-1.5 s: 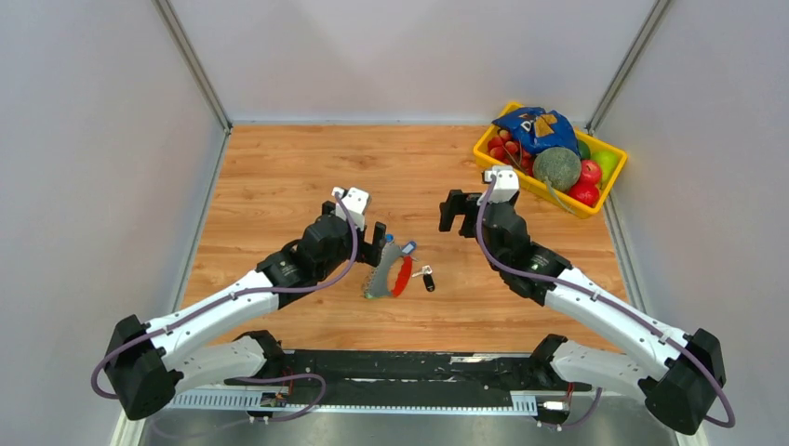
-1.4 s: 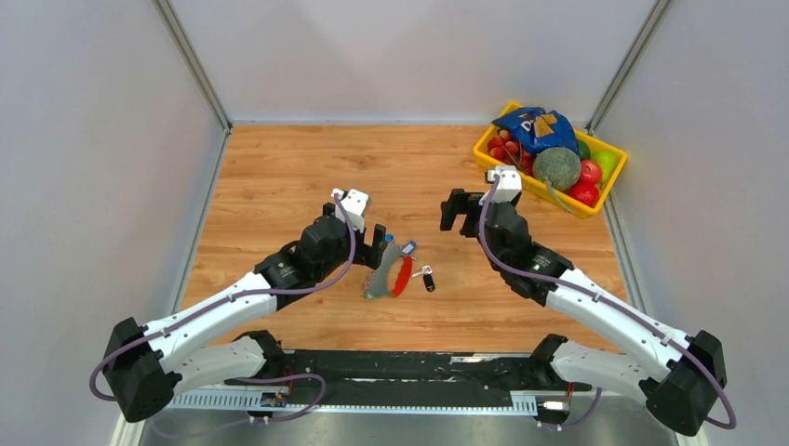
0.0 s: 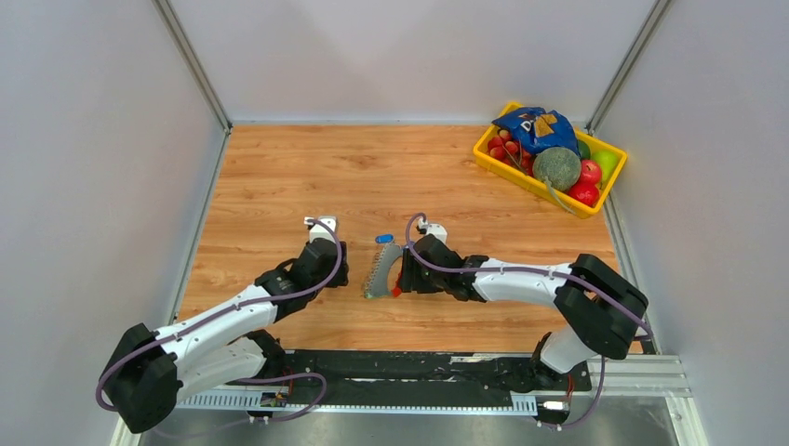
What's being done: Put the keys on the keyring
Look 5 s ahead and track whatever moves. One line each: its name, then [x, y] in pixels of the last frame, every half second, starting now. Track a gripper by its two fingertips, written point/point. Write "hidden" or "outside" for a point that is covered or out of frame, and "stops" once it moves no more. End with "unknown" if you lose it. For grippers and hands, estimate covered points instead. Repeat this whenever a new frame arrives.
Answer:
red-handled metal keyring with tags: [387, 269] [380, 264] [373, 259] stops
robot's left gripper: [332, 266]/[346, 266] [329, 266]/[346, 266] [329, 267]/[347, 267] [329, 274]/[343, 273] [335, 268]/[347, 267] [339, 258]/[349, 257] [347, 258]/[355, 257] [351, 256]/[356, 256] [347, 254]/[352, 253] [347, 259]/[353, 258] [353, 257]/[353, 257]
robot's right gripper: [399, 283]/[417, 283] [386, 274]/[402, 277] [379, 247]/[394, 252] [397, 240]/[411, 246] [405, 262]/[421, 265] [405, 266]/[421, 269] stops

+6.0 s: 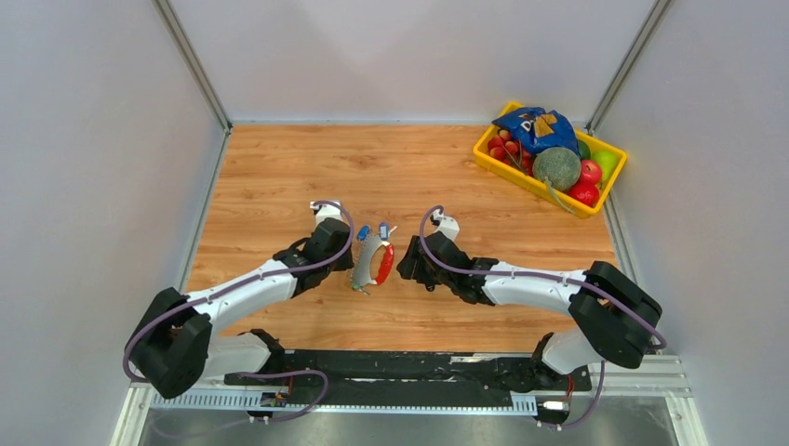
robot's left gripper: [341, 254]/[350, 253] [344, 262]/[355, 261] [346, 257]/[355, 256] [346, 253]/[352, 252] [351, 251]/[355, 251] [355, 241]/[358, 241] [352, 233]/[358, 232] [354, 240]/[360, 240] [355, 244]/[358, 244] [357, 243]/[357, 243] [357, 232]/[357, 232]

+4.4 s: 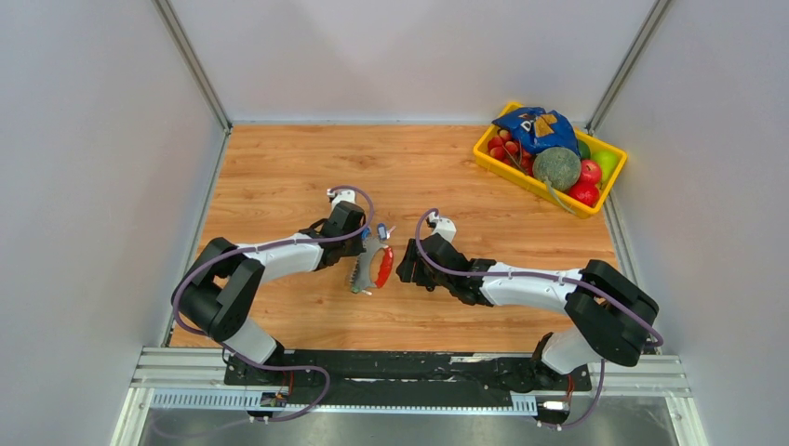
red-handled metal keyring with tags: [371, 262] [369, 261] [368, 255] [371, 242] [376, 243] [380, 244] [379, 247] [376, 250] [373, 252] stops
robot's left gripper: [357, 244]/[357, 244] [357, 234]/[357, 234] [358, 230]/[358, 230] [368, 215]/[368, 215] [370, 224]/[370, 224] [362, 237]/[372, 237] [364, 241]/[373, 241] [363, 240]/[370, 239] [356, 247]/[362, 246] [350, 255]/[355, 254] [350, 254]/[355, 254]
robot's right gripper: [398, 270]/[415, 272] [399, 271]/[416, 272] [401, 263]/[419, 263] [394, 254]/[412, 246] [407, 243]/[426, 233] [424, 228]/[441, 224] [413, 226]/[426, 225] [402, 233]/[413, 233] [398, 234]/[410, 234] [386, 242]/[397, 241] [369, 238]/[382, 235]

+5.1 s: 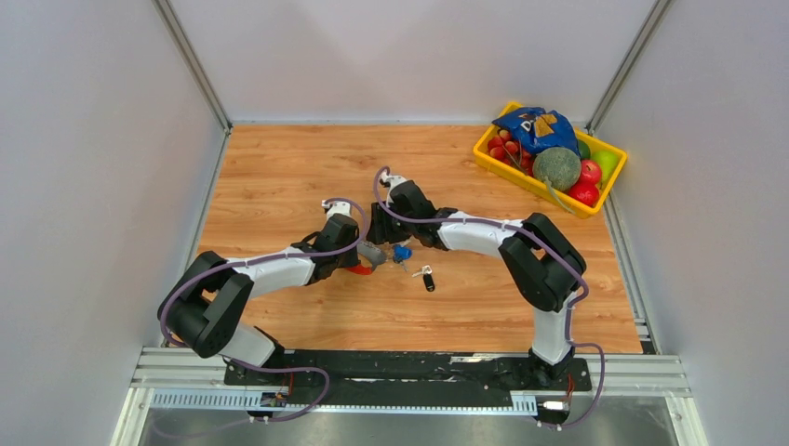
red-handled metal keyring with tags: [369, 256] [369, 256] [369, 256] [369, 256] [367, 257] [365, 260] [361, 262] [358, 267] [366, 271] stops
robot's left gripper: [350, 255]/[355, 254] [350, 255]/[355, 255] [350, 255]/[355, 255] [350, 255]/[355, 255] [349, 257]/[354, 257] [349, 258]/[353, 257] [347, 259]/[352, 259] [350, 263]/[353, 263] [364, 271]/[366, 272] stops
robot's right gripper: [369, 236]/[382, 234] [375, 239]/[388, 237] [378, 245]/[390, 244] [369, 235]/[383, 233] [365, 240]/[379, 236] [361, 248]/[372, 243] [365, 256]/[372, 253] [365, 276]/[371, 271] [374, 272]/[382, 266] [390, 259]/[397, 254] [381, 263]/[392, 260]

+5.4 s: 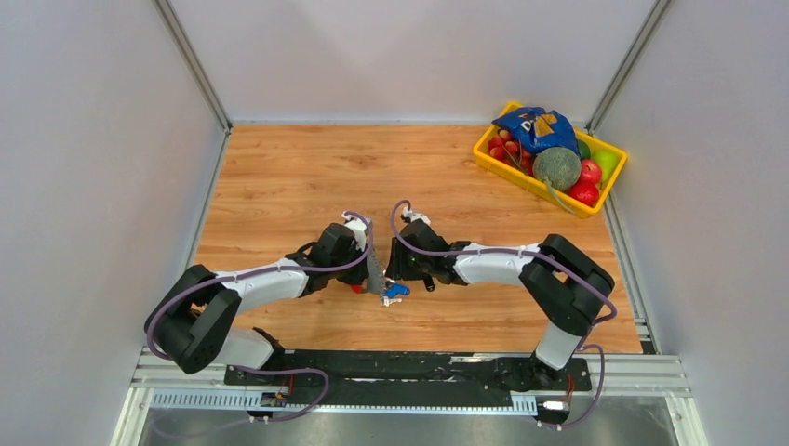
red-handled metal keyring with tags: [370, 272] [370, 272] [370, 272] [370, 272] [371, 272] [380, 271] [382, 267] [385, 282] [381, 293] [373, 302] [368, 308]
robot's left gripper: [367, 274]/[367, 274] [367, 274]/[367, 275] [367, 274]/[367, 275] [367, 274]/[368, 275] [367, 274]/[368, 274] [371, 276]/[372, 276] [367, 252]/[374, 256] [359, 250]/[368, 259] [366, 264]/[372, 276] [369, 275]/[372, 286] [372, 282]/[373, 285]
robot's right gripper: [387, 273]/[397, 272] [384, 266]/[394, 267] [381, 267]/[390, 268] [382, 265]/[388, 266] [383, 265]/[385, 265] [386, 258]/[386, 258] [388, 244]/[388, 244] [383, 260]/[383, 260] [376, 280]/[376, 280] stops

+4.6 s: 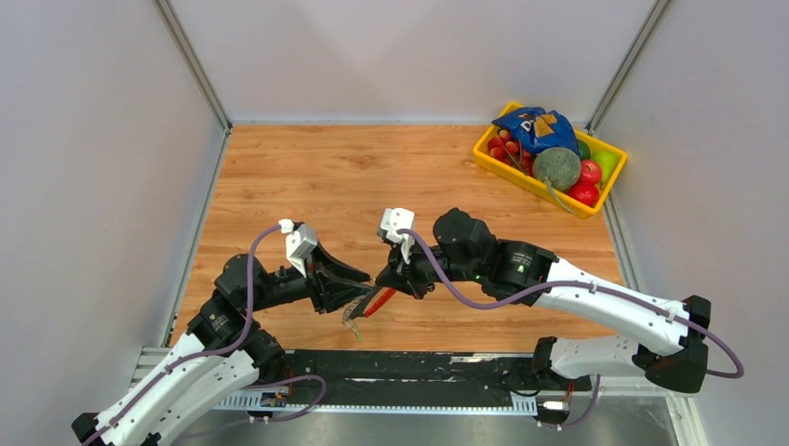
red-handled metal keyring with tags: [372, 303] [367, 309] [376, 307] [373, 308] [365, 310] [357, 312] stops
robot's left gripper: [369, 276]/[372, 287] [373, 283]/[373, 285] [371, 286]/[371, 286] [364, 283]/[364, 283] [361, 284]/[361, 284] [353, 286]/[353, 286] stops
robot's right gripper: [377, 281]/[377, 281] [374, 285]/[374, 285] [374, 287]/[374, 287] [384, 283]/[387, 264] [376, 302]/[377, 283] [361, 305]/[361, 291] [357, 299]/[358, 287] stops

